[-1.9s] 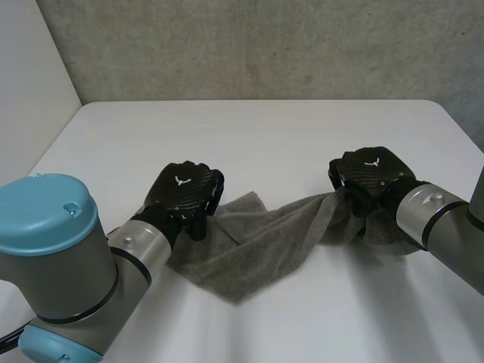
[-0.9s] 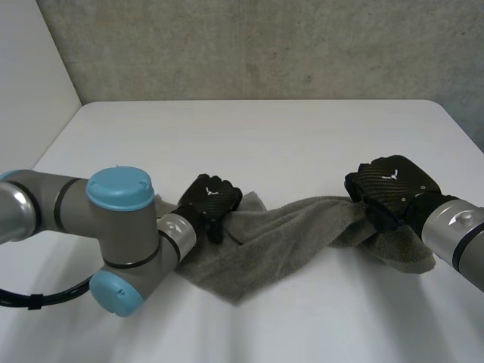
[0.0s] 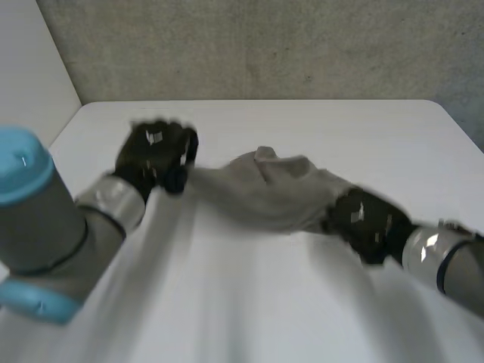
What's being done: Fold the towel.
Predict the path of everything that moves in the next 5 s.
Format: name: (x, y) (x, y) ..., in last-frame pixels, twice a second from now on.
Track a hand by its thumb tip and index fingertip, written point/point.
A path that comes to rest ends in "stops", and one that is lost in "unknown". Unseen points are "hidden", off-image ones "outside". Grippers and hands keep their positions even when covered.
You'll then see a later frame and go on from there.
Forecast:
gray towel: (272, 193) (268, 212) (253, 221) (231, 185) (227, 120) (228, 177) (228, 197) (226, 199) stops
left hand: (176, 189)/(189, 163) (163, 265)/(185, 222) (150, 278)/(174, 226) (153, 182)/(168, 146) (138, 96)/(151, 68) (149, 226)/(166, 194) (144, 268)/(166, 230) (143, 263)/(164, 226) (143, 261)/(164, 225) (145, 252)/(165, 218) (146, 250)/(165, 216)
right hand: (367, 259)/(328, 228) (352, 217)/(312, 150) (275, 247)/(234, 199) (293, 139)/(271, 110) (322, 105)/(299, 73) (332, 221)/(300, 182) (346, 203)/(307, 154) (320, 219)/(285, 184) (318, 219)/(290, 195) (324, 223)/(300, 202) (324, 222)/(302, 200)

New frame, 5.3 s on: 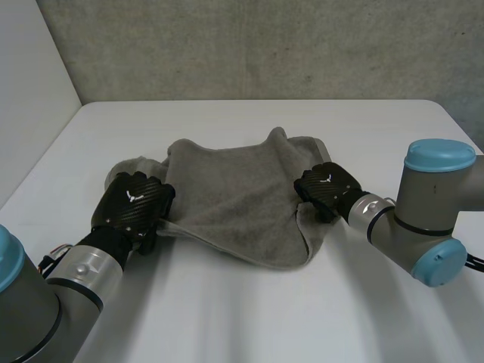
gray towel: (225, 198) (230, 195) (246, 196) (257, 204) (257, 208) (257, 212) (262, 204) (267, 196) (272, 188) (266, 207) (265, 209)
left hand: (146, 250)/(166, 216) (146, 250)/(165, 217) (151, 257)/(168, 224) (151, 268)/(169, 234) (132, 271)/(155, 233) (113, 275)/(141, 231) (107, 249)/(131, 210) (101, 223)/(120, 188) (95, 197)/(110, 166) (93, 192)/(104, 166) (112, 195)/(121, 160)
right hand: (324, 219)/(302, 197) (345, 203)/(324, 179) (410, 175)/(393, 148) (453, 182)/(437, 155) (453, 187)/(437, 161) (452, 193)/(436, 168) (461, 178)/(445, 154) (469, 164)/(455, 141) (478, 149)/(464, 127) (454, 171)/(436, 152) (433, 180)/(418, 153)

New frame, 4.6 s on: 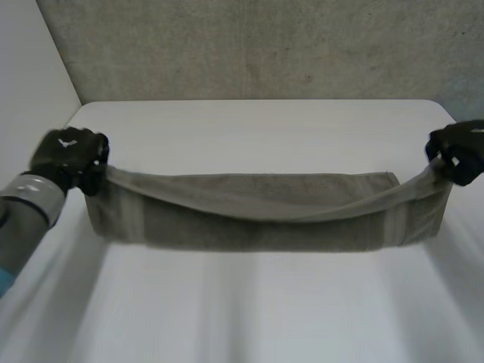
gray towel: (265, 211) (265, 209) (265, 207) (265, 208) (267, 208) (297, 213) (326, 219) (301, 219) (281, 219) (281, 219) (273, 220)
left hand: (92, 191)/(103, 166) (117, 196)/(126, 158) (137, 200)/(145, 149) (136, 206)/(147, 142) (134, 224)/(147, 153) (134, 222)/(147, 150) (147, 216)/(161, 141) (185, 212)/(202, 137) (216, 212)/(236, 137) (220, 227)/(241, 153) (201, 217)/(219, 140)
right hand: (449, 175)/(431, 157) (429, 182)/(415, 152) (416, 185)/(404, 143) (425, 193)/(408, 143) (419, 237)/(401, 204) (430, 233)/(415, 212) outside outside (352, 233)/(319, 188) (360, 244)/(340, 210) (319, 253)/(299, 224)

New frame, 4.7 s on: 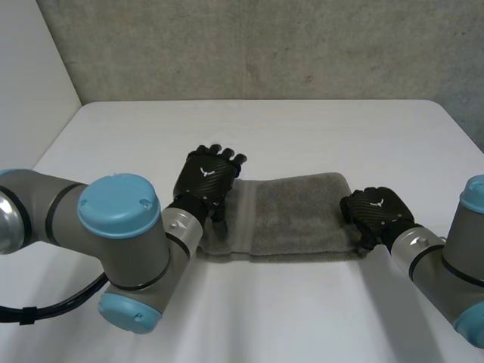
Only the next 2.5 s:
gray towel: (281, 219) (267, 220) (253, 222) stops
left hand: (222, 233)/(244, 159) (188, 206)/(202, 127) (154, 179)/(160, 96) (183, 205)/(192, 127) (208, 219)/(220, 143) (194, 187)/(203, 103)
right hand: (363, 249)/(348, 219) (290, 256)/(266, 227) (218, 262)/(184, 234) (259, 234)/(226, 183) (310, 205)/(291, 142) (335, 166)/(321, 95)

